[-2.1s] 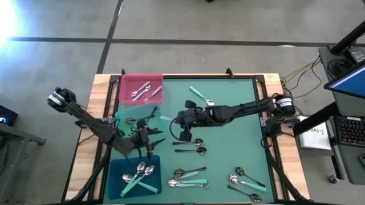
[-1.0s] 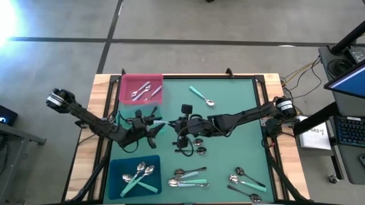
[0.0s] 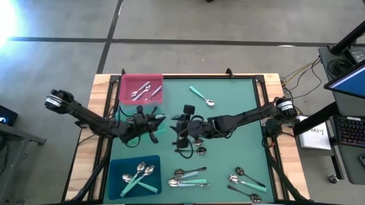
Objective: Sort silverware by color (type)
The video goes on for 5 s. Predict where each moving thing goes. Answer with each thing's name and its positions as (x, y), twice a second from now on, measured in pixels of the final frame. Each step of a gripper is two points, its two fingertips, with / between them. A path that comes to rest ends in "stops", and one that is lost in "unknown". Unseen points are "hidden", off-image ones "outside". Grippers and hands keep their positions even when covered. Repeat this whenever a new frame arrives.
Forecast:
small spoon with pale blue handle: (166, 116) (149, 95) (143, 91) (139, 91) stops
black metal spoon: (188, 142) (188, 142) (188, 142) (188, 142) (188, 142) (188, 143) (188, 143) (185, 136) (182, 126) (178, 118) (171, 120)
robot's left gripper: (165, 115)/(165, 116) (154, 88)/(155, 88) (141, 86)/(141, 86) (136, 87)/(139, 89) (160, 104)/(161, 108) (164, 122)/(164, 126) (163, 138)/(161, 143) (162, 150)/(160, 155) (169, 129)/(170, 134) (165, 117)/(167, 121) (166, 118)/(168, 123)
robot's right gripper: (170, 126)/(171, 120) (183, 122)/(186, 114) (200, 132)/(204, 126) (201, 139)/(203, 134) (196, 146)/(196, 140) (191, 147)/(191, 142) (190, 144)/(190, 143) (191, 140)/(191, 140) (191, 126)/(191, 126) (180, 118)/(180, 118) (175, 119)/(175, 119)

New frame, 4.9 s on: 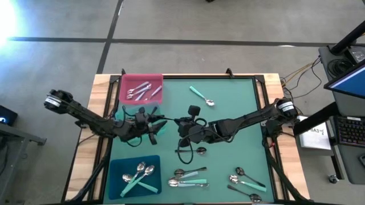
black metal spoon: (172, 120) (171, 122) (170, 122) (166, 116) (149, 121) (143, 125) (140, 128) stops
robot's left gripper: (165, 116)/(167, 121) (166, 116)/(168, 121) (167, 119)/(167, 119) (165, 115)/(165, 115) (151, 115)/(151, 115) (144, 124)/(144, 124) (143, 130)/(143, 132) (144, 127)/(144, 131) (146, 128)/(147, 133) (147, 122)/(148, 127) (148, 119)/(149, 124)
robot's right gripper: (175, 119)/(175, 119) (175, 122)/(175, 122) (176, 123)/(176, 122) (175, 124)/(176, 121) (184, 134)/(186, 129) (191, 150)/(192, 146) (197, 162)/(198, 157) (198, 134)/(201, 129) (203, 104)/(206, 101) (202, 97)/(205, 94) (201, 99)/(203, 96)

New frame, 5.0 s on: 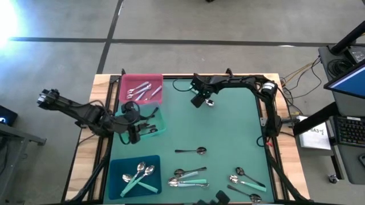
large spoon with mint green handle: (202, 96) (191, 100) (179, 103) (170, 107) (169, 109) (168, 111) (168, 119) (169, 128) (170, 137) (153, 152) (130, 169)
robot's left gripper: (148, 119)/(149, 124) (153, 124)/(154, 128) (156, 113)/(159, 117) (159, 109)/(161, 112) (161, 109)/(164, 112) (160, 107)/(163, 111) (163, 111)/(164, 112) (163, 111)/(164, 112) (170, 129)/(170, 130) (153, 158)/(153, 159) (135, 163)/(135, 164)
robot's right gripper: (201, 99)/(203, 96) (200, 97)/(200, 96) (184, 102)/(184, 102) (170, 108)/(170, 107) (169, 110)/(169, 109) (168, 113)/(168, 112) (168, 114)/(169, 113) (170, 117)/(171, 111) (192, 122)/(195, 116) (206, 143)/(209, 138) (211, 152)/(213, 147)

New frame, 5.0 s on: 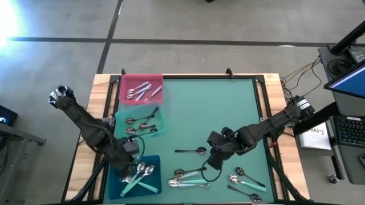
large spoon with mint green handle: (130, 169) (129, 178) stops
small spoon with pale blue handle: (185, 177) (185, 177) (185, 177) (185, 177) (185, 177) (185, 177) (185, 178) (185, 180) (183, 171) (180, 158) (177, 146)
small spoon with pale blue handle: (193, 185) (193, 185) (193, 185) (193, 185) (193, 185) (193, 185) (193, 186) (195, 191) stops
robot's left gripper: (135, 163)/(135, 164) (131, 166)/(131, 169) (140, 165)/(140, 169) (145, 164)/(145, 168) (146, 166)/(146, 170) (145, 167)/(145, 171) (145, 167)/(145, 171) (145, 167)/(145, 171) (146, 166)/(146, 170) (152, 163)/(152, 167) (163, 149)/(164, 153)
robot's right gripper: (211, 152)/(213, 147) (215, 155)/(218, 151) (226, 169)/(229, 164) (221, 180)/(223, 175) (196, 174)/(196, 169) (190, 177)/(190, 171) (191, 177)/(191, 174) (194, 182)/(193, 179) (194, 176)/(194, 175) (190, 173)/(190, 172) (185, 145)/(186, 144)

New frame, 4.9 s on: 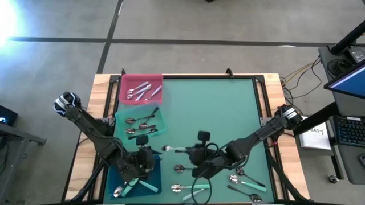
small spoon with pale blue handle: (177, 149) (176, 134) (170, 134) (166, 133) (165, 133) (164, 132) hidden hidden hidden (147, 93) (147, 93)
robot's left gripper: (162, 154)/(162, 158) (163, 135)/(165, 138) (164, 133)/(167, 136) (166, 129)/(169, 132) (170, 134)/(170, 134) (168, 126)/(168, 127) (159, 100)/(159, 100) (143, 81)/(143, 81) (138, 81)/(138, 81) (142, 87)/(142, 88) (147, 86)/(148, 89)
robot's right gripper: (186, 150)/(186, 149) (181, 136)/(182, 135) (177, 133)/(177, 132) (175, 136)/(175, 135) (174, 136)/(175, 136) (177, 135)/(177, 135) (181, 127)/(181, 127) (183, 110)/(183, 110) (182, 110)/(182, 110) (185, 110)/(185, 109) (186, 110)/(186, 110)

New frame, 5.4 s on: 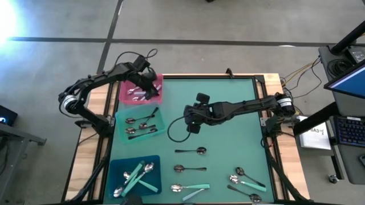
black metal spoon: (191, 150) (191, 150) (191, 150) (191, 150) (192, 150) (193, 150) (193, 149) (187, 142) (180, 135) (175, 132) (174, 133)
robot's left gripper: (158, 93)/(158, 96) (166, 119)/(166, 121) (163, 143)/(162, 147) (165, 152)/(165, 157) (169, 158)/(168, 163) (172, 160)/(171, 166) (169, 145)/(170, 151) (165, 140)/(166, 145) (163, 130)/(165, 134) (163, 129)/(166, 133) (165, 130)/(166, 131)
robot's right gripper: (190, 112)/(191, 109) (198, 126)/(199, 121) (209, 141)/(210, 137) (196, 153)/(196, 149) (193, 153)/(192, 149) (192, 152)/(192, 151) (194, 149)/(194, 149) (189, 139)/(189, 139) (177, 129)/(177, 129) (175, 133)/(175, 133) (175, 134)/(175, 134)

